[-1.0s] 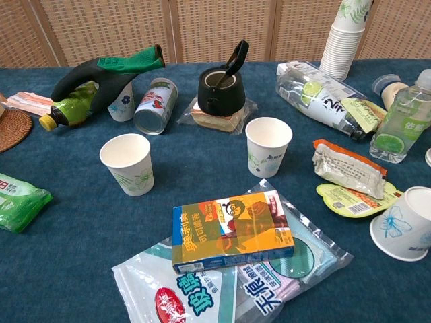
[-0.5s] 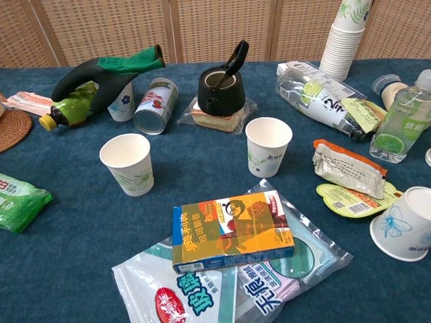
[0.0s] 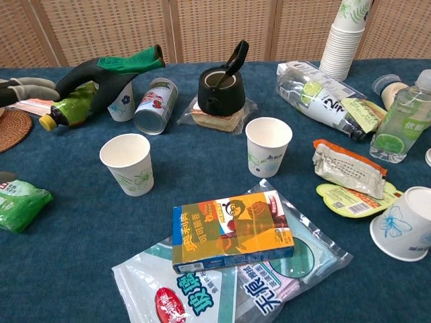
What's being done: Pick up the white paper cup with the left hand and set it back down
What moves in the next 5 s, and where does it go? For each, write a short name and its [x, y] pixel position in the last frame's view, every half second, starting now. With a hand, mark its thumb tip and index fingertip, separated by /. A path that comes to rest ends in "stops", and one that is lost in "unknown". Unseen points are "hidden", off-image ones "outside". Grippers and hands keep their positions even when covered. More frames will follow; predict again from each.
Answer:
white paper cup with floral print: [129, 164] [129, 164] [129, 164] [130, 166] [147, 153] [152, 159] [129, 161] [129, 160] [128, 160] [125, 161] [135, 155]
five-fingered robot hand: [15, 177]/[59, 96] [90, 182]/[130, 111] [127, 182]/[164, 121] [131, 181]/[164, 125] [150, 168]/[170, 105] [154, 178]/[168, 119] [116, 178]/[141, 111] [131, 182]/[163, 121] [146, 185]/[179, 129] [146, 182]/[173, 136] [159, 170]/[180, 123]

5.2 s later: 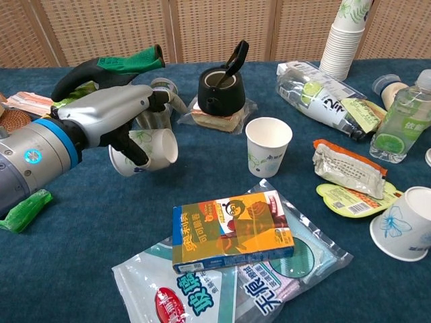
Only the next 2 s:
white paper cup with floral print: [142, 151] [155, 149] [153, 161] [144, 172] [139, 174]
five-fingered robot hand: [168, 163]/[187, 112] [174, 144]/[178, 95] [168, 152]/[170, 106] [160, 166]/[164, 113] [128, 161]/[137, 92]

